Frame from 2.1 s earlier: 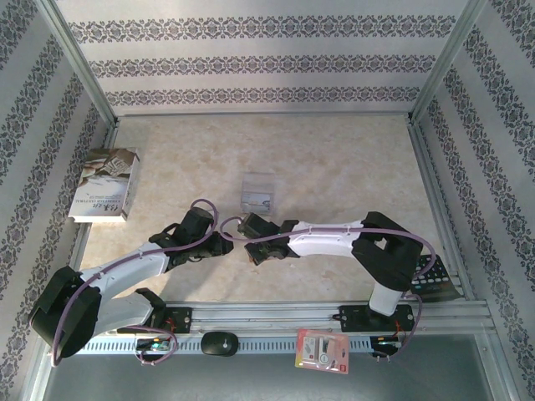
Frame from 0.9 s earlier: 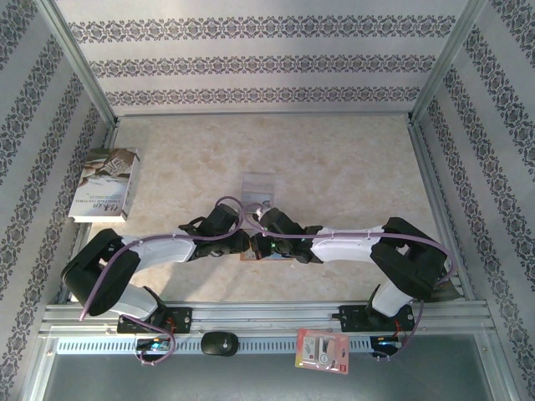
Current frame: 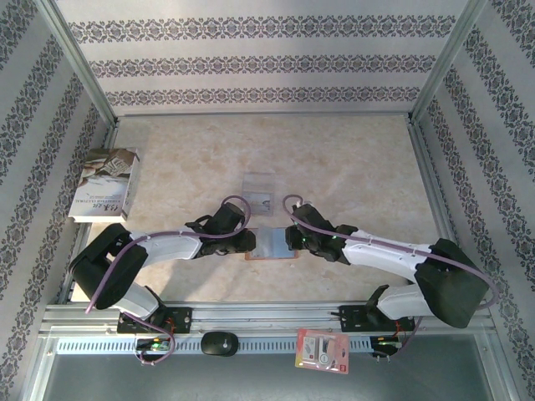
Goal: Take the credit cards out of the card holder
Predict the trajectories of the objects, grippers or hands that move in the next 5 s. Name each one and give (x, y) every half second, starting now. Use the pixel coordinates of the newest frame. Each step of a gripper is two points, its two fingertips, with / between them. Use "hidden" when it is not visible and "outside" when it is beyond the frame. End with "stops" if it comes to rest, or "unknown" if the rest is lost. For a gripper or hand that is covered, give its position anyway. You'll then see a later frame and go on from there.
robot's left gripper: (248, 244)/(253, 243) (262, 241)/(268, 241) (272, 247)/(279, 247) (274, 248)/(279, 248) (249, 239)/(258, 240) (242, 246)/(250, 246) (248, 240)/(253, 240) (249, 244)/(252, 244) stops
robot's right gripper: (288, 235)/(292, 234) (287, 241)/(287, 241) (299, 230)/(305, 231) (290, 236)/(293, 236) (276, 245)/(277, 245) (280, 248)/(283, 248) (262, 237)/(266, 237) (264, 241)/(268, 241) (268, 239)/(272, 239) (270, 242)/(273, 243) (272, 243)/(273, 243)

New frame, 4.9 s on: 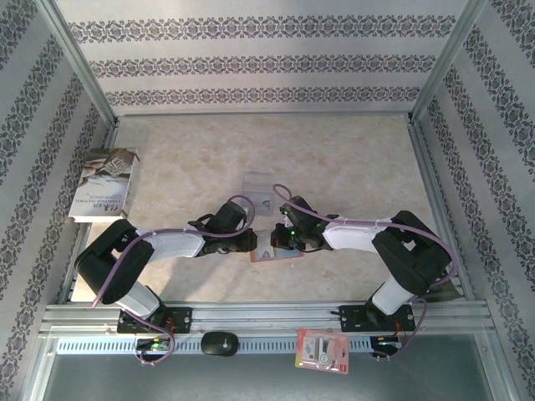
white credit card: (265, 245) (264, 246) (264, 246) (264, 246) (264, 246) (265, 246) (269, 246) (270, 246) (278, 244) (285, 243) (274, 244)
robot's left gripper: (252, 243)/(255, 243) (253, 243)/(255, 243) (253, 243)/(254, 243) (253, 243)/(254, 243) (253, 243)/(255, 243) (253, 242)/(254, 243) (253, 242)/(254, 242) (253, 243)/(255, 243) (253, 242)/(254, 242) (250, 241)/(257, 241) (238, 233)/(246, 233)
robot's right gripper: (272, 243)/(272, 243) (277, 243)/(277, 243) (270, 245)/(274, 245) (273, 246)/(275, 246) (271, 247)/(274, 248) (273, 248)/(273, 248) (277, 247)/(279, 248) (274, 247)/(277, 248) (282, 243)/(282, 243) (290, 243)/(290, 243) (280, 243)/(281, 243)

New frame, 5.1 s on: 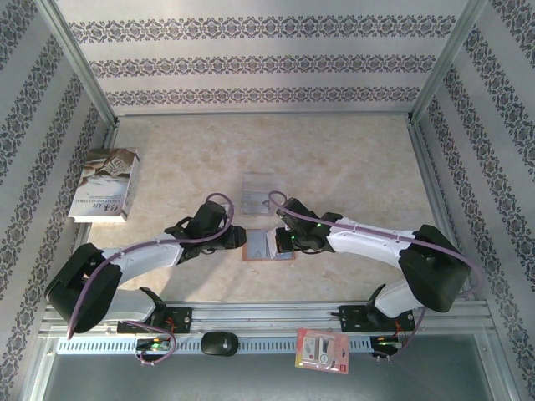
white credit card: (272, 244) (273, 238) (264, 212) (261, 193) (261, 192) (260, 198) stops
robot's left gripper: (236, 236)/(244, 236) (231, 236)/(240, 236) (229, 237)/(238, 236) (221, 237)/(231, 235) (215, 240)/(225, 237) (216, 242)/(226, 239) (217, 241)/(227, 238) (218, 239)/(229, 236) (210, 241)/(227, 235) (207, 236)/(227, 229) (202, 235)/(223, 228)
robot's right gripper: (280, 243)/(281, 243) (280, 239)/(280, 239) (270, 213)/(271, 213) (260, 187)/(260, 187) (258, 185)/(258, 185) (260, 193)/(260, 193) (261, 194)/(261, 194) (254, 189)/(256, 181) (246, 196)/(254, 189) (254, 256)/(263, 249) (253, 258)/(261, 251)

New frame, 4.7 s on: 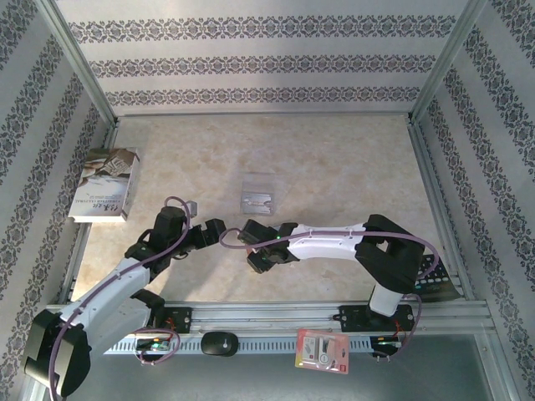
orange card holder with blue sleeves: (273, 246) (270, 246) (267, 246) stops
robot's left gripper: (204, 234)/(224, 227) (202, 236)/(223, 229) (207, 238)/(223, 233) (227, 248)/(233, 247) (238, 244)/(242, 244) (244, 248)/(245, 248) (246, 249)/(246, 249) (246, 249)/(247, 248) (246, 249)/(247, 249) (246, 248)/(248, 248) (243, 244)/(244, 244)
robot's right gripper: (257, 262)/(265, 255) (254, 259)/(261, 252) (251, 253)/(251, 253) (253, 249)/(253, 249) (252, 247)/(252, 247) (254, 246)/(254, 246) (273, 248)/(278, 247) (269, 242)/(275, 240) (276, 257)/(278, 257) (276, 247)/(281, 246) (254, 242)/(257, 241)

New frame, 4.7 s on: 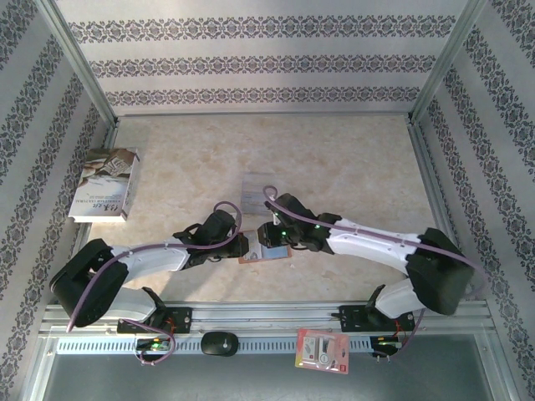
robot's right gripper: (260, 236)/(264, 236) (255, 243)/(258, 243) (256, 241)/(261, 241) (258, 241)/(263, 241) (259, 241)/(263, 241) (261, 240)/(262, 240) (267, 241)/(267, 241) (277, 241)/(277, 241) (271, 242)/(271, 242) (264, 239)/(264, 239) (263, 240)/(267, 241)

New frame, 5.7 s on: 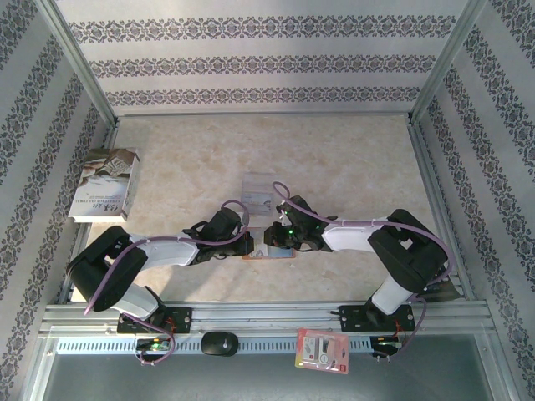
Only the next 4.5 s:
white credit card: (259, 243) (259, 243) (261, 243) (267, 243) (272, 243) (274, 242) (272, 244) (266, 246) stops
robot's right gripper: (264, 240)/(267, 241) (265, 241)/(268, 241) (267, 241)/(267, 241) (273, 240)/(274, 240) (281, 239)/(281, 239) (280, 238)/(280, 238) (277, 240)/(277, 240) (268, 243)/(272, 243) (268, 247)/(275, 248) (263, 246)/(266, 246)

